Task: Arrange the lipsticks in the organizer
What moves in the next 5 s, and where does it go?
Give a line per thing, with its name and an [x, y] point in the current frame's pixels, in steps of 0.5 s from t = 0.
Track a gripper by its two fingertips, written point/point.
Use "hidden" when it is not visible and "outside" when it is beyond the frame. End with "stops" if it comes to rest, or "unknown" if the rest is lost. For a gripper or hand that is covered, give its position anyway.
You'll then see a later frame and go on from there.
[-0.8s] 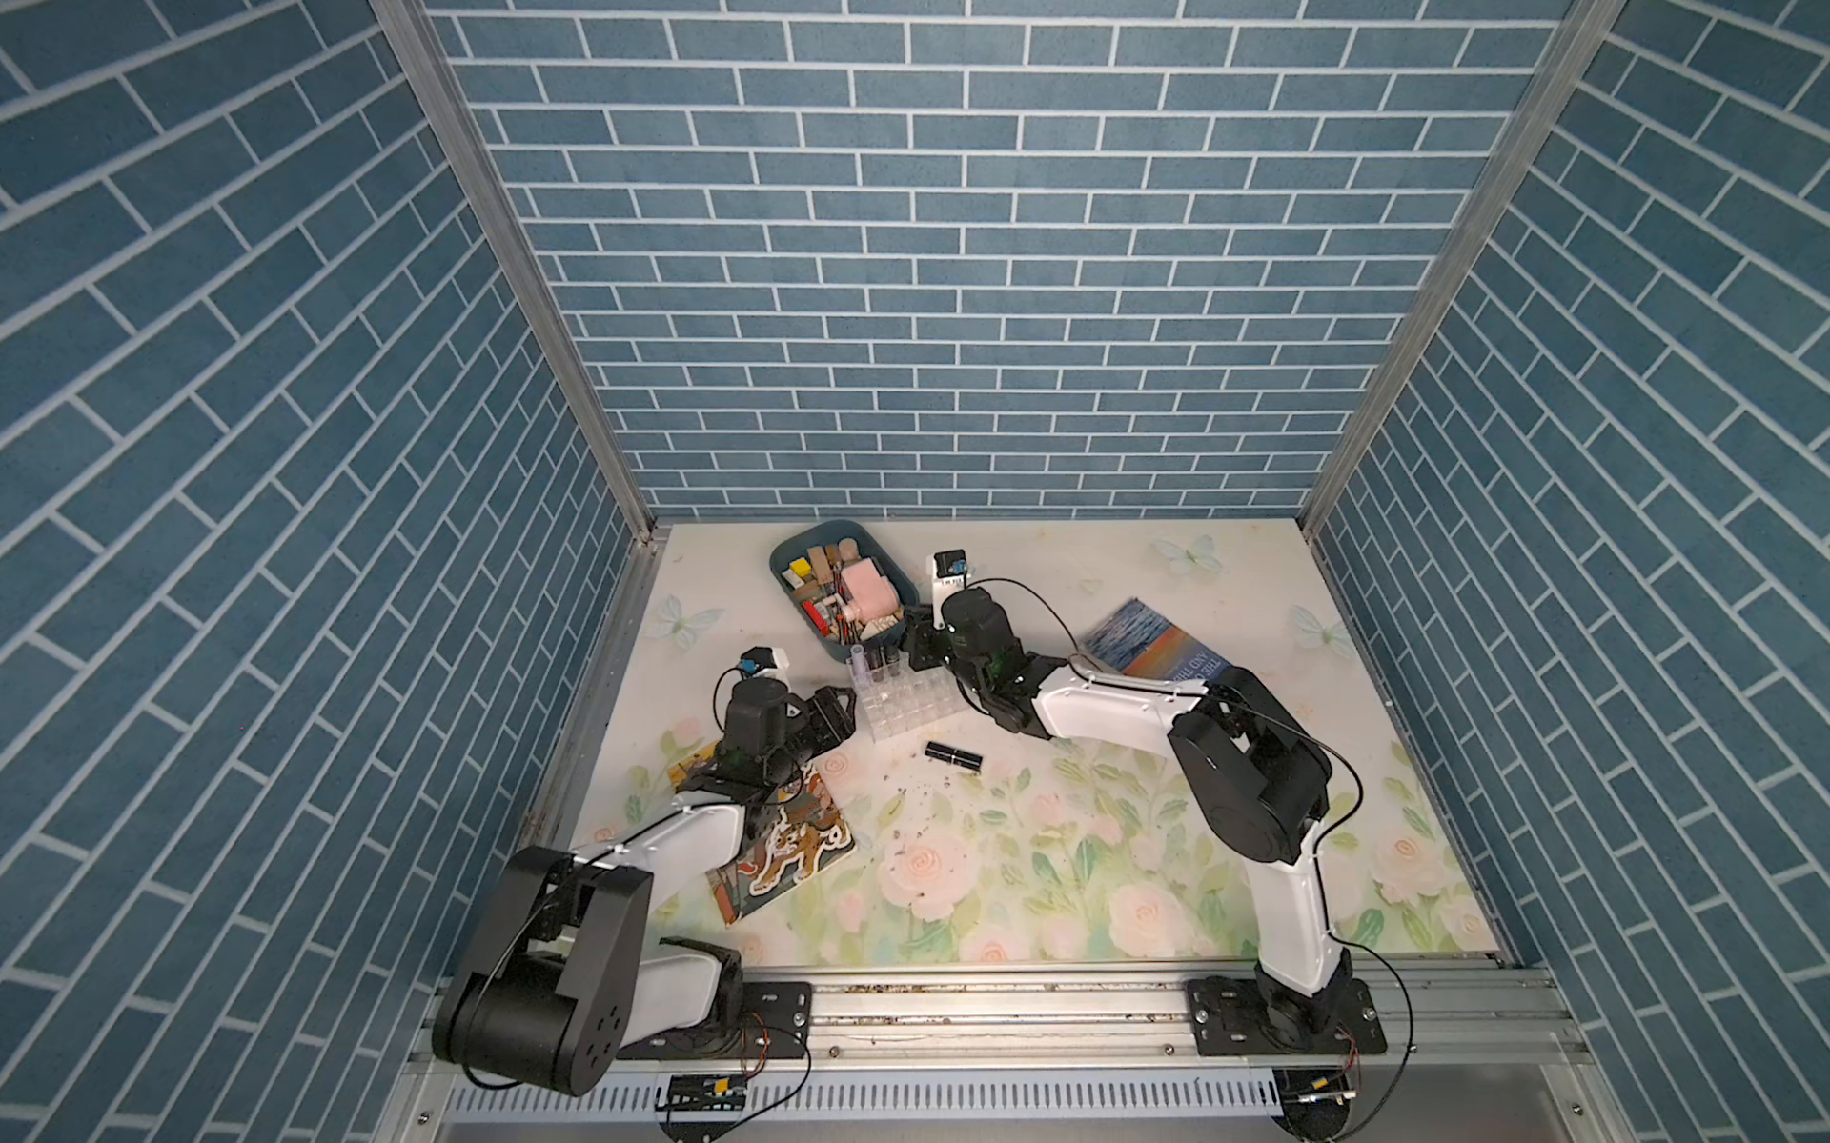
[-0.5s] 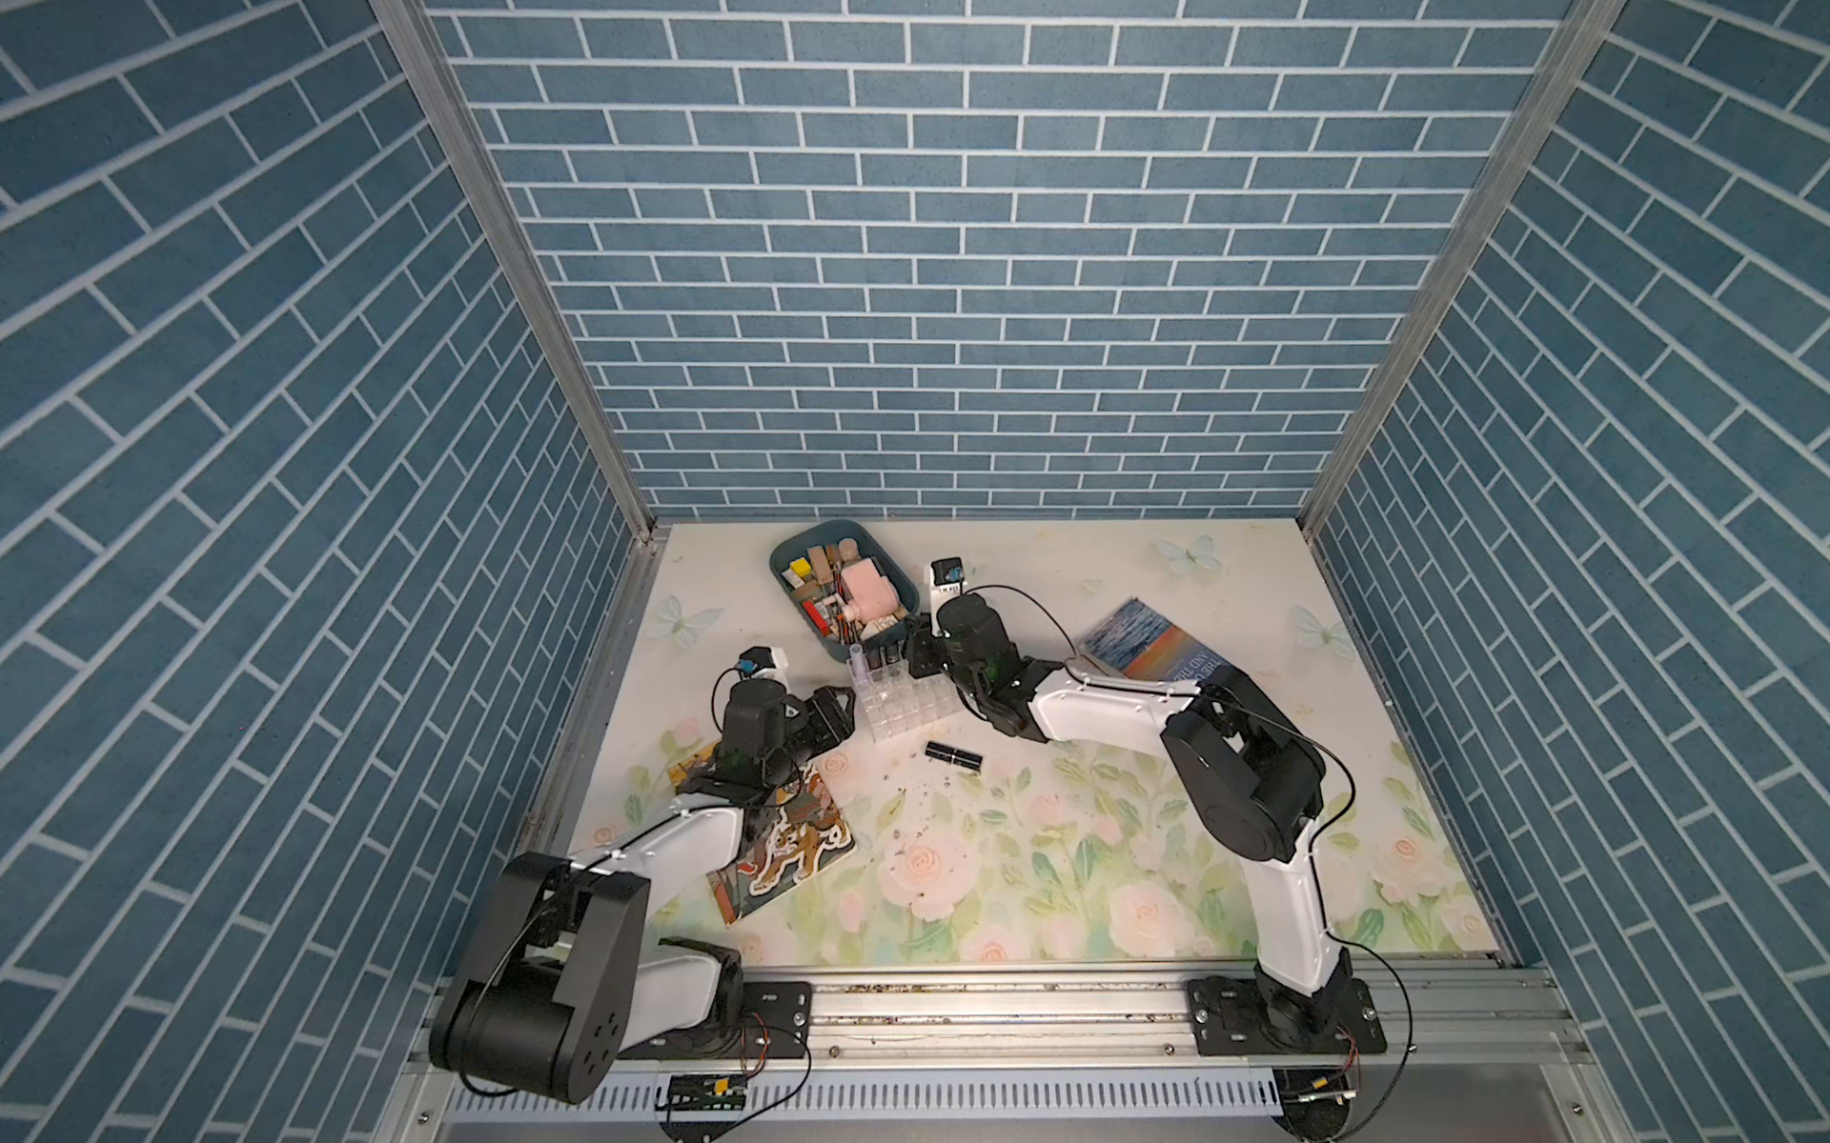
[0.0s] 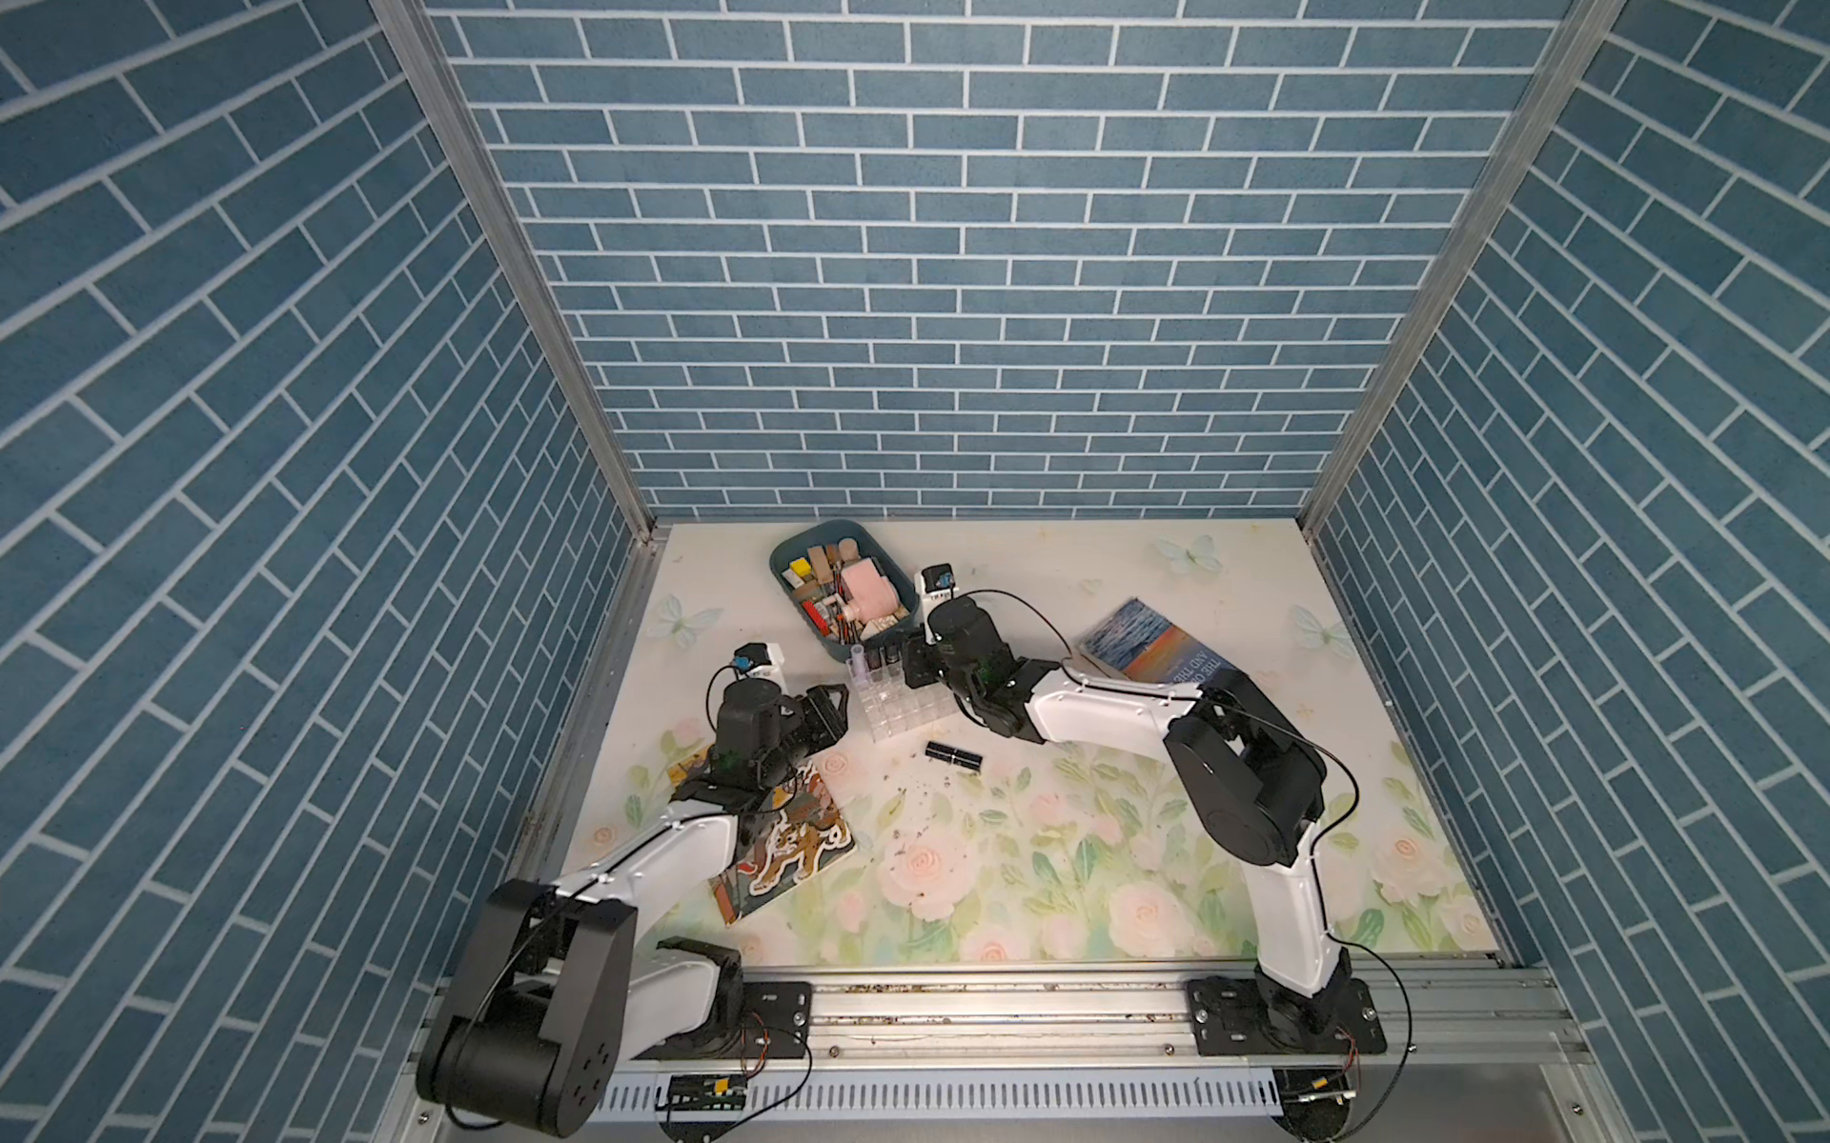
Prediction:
black lipstick: [952, 754] hidden [952, 754] [952, 754] [952, 754] [940, 760] [929, 760] [926, 756] [928, 741] [933, 706] [938, 672]
robot's left gripper: [818, 702]/[846, 689] [928, 701]/[969, 715] [910, 706]/[951, 718] [826, 701]/[869, 697] [823, 710]/[862, 700] [871, 729]/[904, 713] [902, 742]/[922, 731] [915, 749]/[927, 743] [908, 727]/[915, 721] [894, 670]/[897, 662] [916, 665]/[917, 657]
robot's right gripper: [896, 634]/[919, 628] [1009, 640]/[1036, 640] [979, 713]/[1018, 704] [931, 754]/[968, 729] [947, 759]/[958, 749] [935, 765]/[944, 753] [925, 776]/[931, 763] [923, 774]/[930, 760] [934, 737]/[958, 707] [995, 671]/[1013, 687] [957, 653]/[964, 668]

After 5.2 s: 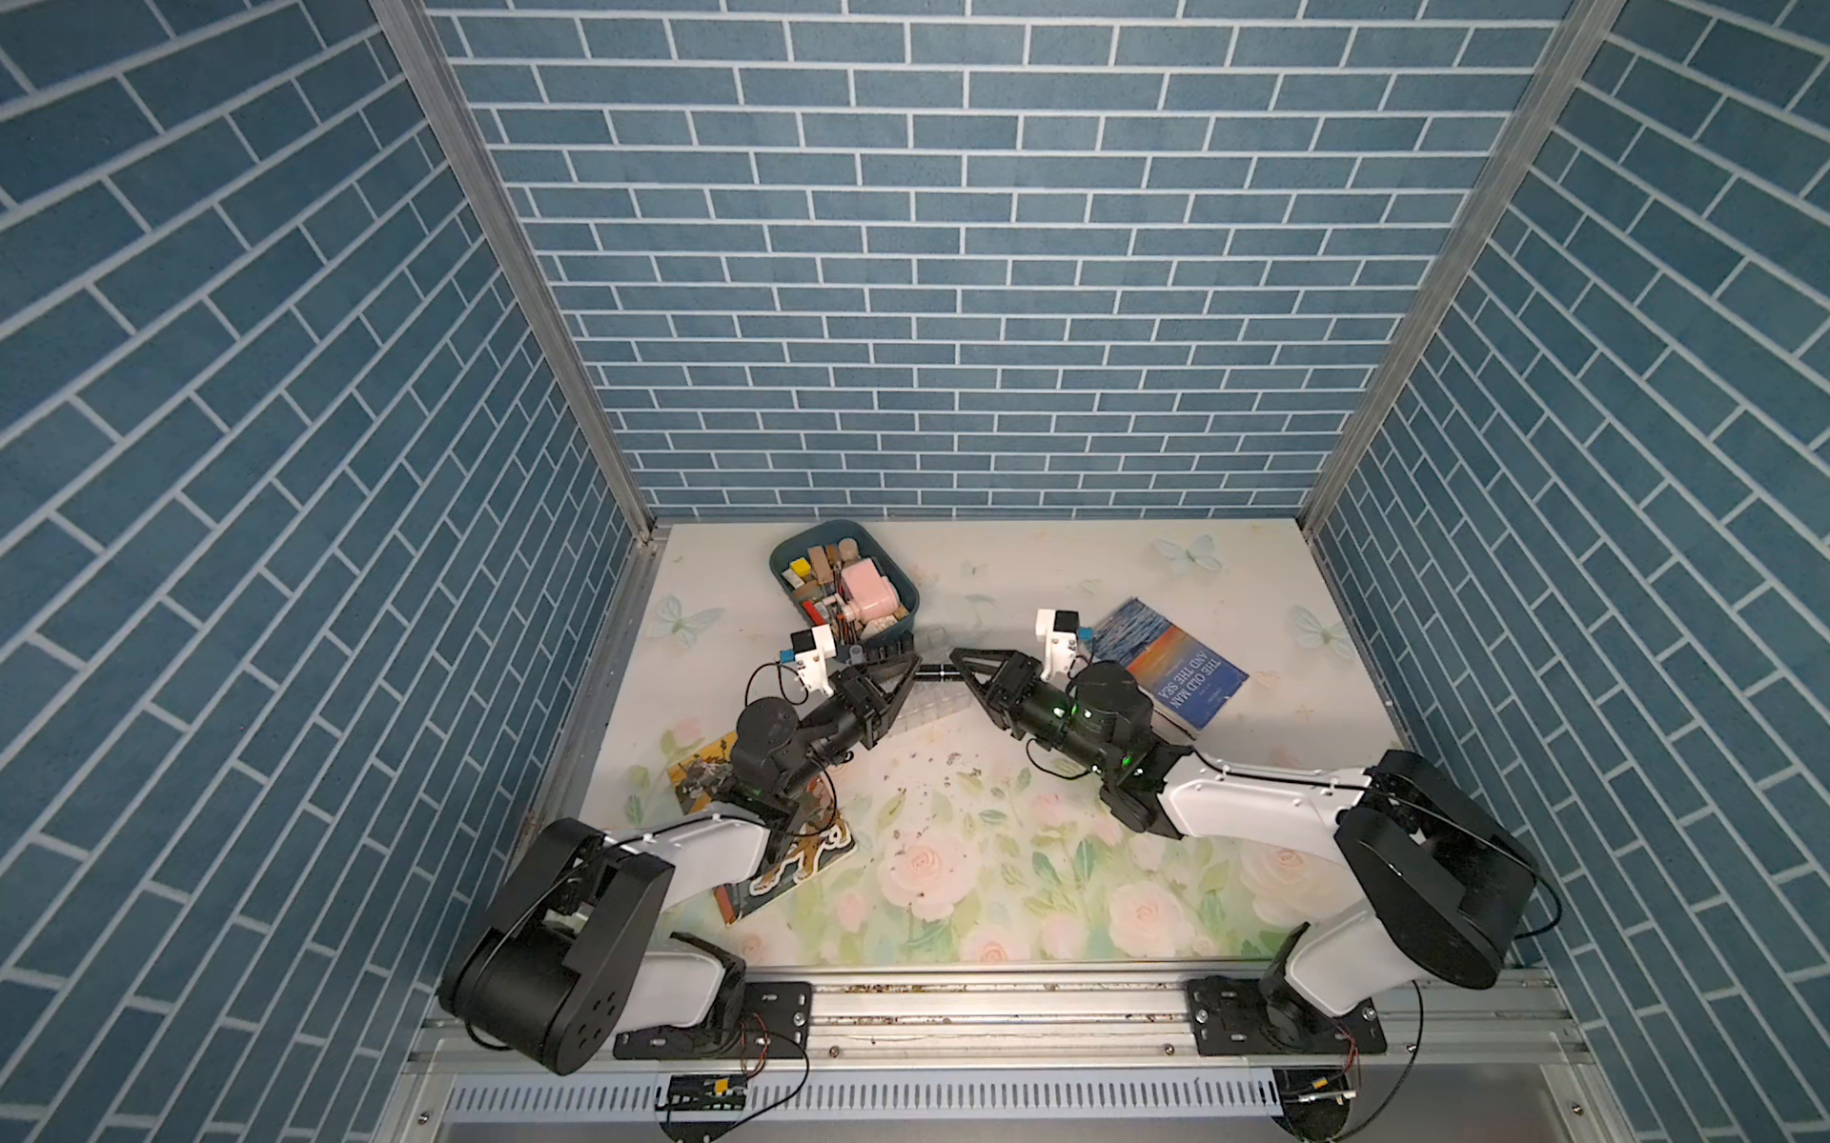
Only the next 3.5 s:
black lipstick: [938, 672] [932, 652] stops
robot's left gripper: [918, 665]/[918, 658] [914, 685]/[916, 663] [817, 680]/[850, 658] [814, 700]/[849, 679] [814, 706]/[849, 684] [797, 697]/[835, 678] [709, 694]/[772, 670] [668, 710]/[734, 685]
robot's right gripper: [955, 652]/[961, 665] [954, 637]/[959, 645] [928, 614]/[942, 614] [916, 610]/[930, 608] [918, 619]/[932, 616] [934, 593]/[966, 591] [1129, 637]/[1202, 633] [1243, 692]/[1321, 712]

